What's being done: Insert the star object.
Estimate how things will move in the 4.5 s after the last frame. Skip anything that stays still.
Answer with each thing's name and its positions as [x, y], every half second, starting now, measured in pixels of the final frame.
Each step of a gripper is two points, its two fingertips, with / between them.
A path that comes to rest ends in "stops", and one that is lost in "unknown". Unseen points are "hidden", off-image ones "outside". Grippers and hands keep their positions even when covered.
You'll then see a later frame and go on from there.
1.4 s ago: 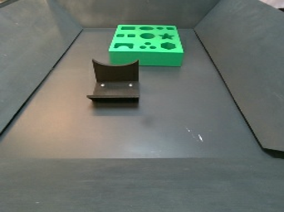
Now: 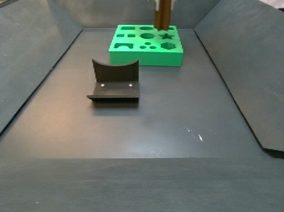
brown star peg: [163, 13] [165, 16] [167, 20] [169, 21] [169, 21] [168, 20] [167, 21] [164, 23] [161, 26] [158, 28]
green shape-sorting block: [146, 45] [146, 45] [146, 45] [146, 45] [146, 45] [146, 45] [146, 45] [144, 44] [141, 43] [138, 42]
robot gripper: [157, 11]/[172, 11] [159, 14]/[174, 15] [162, 18]/[176, 19] [163, 19]/[177, 20] [163, 19]/[177, 20] [163, 19]/[177, 19] [161, 19]/[176, 19] [158, 21]/[172, 22] [155, 24]/[169, 25] [152, 27]/[165, 28]

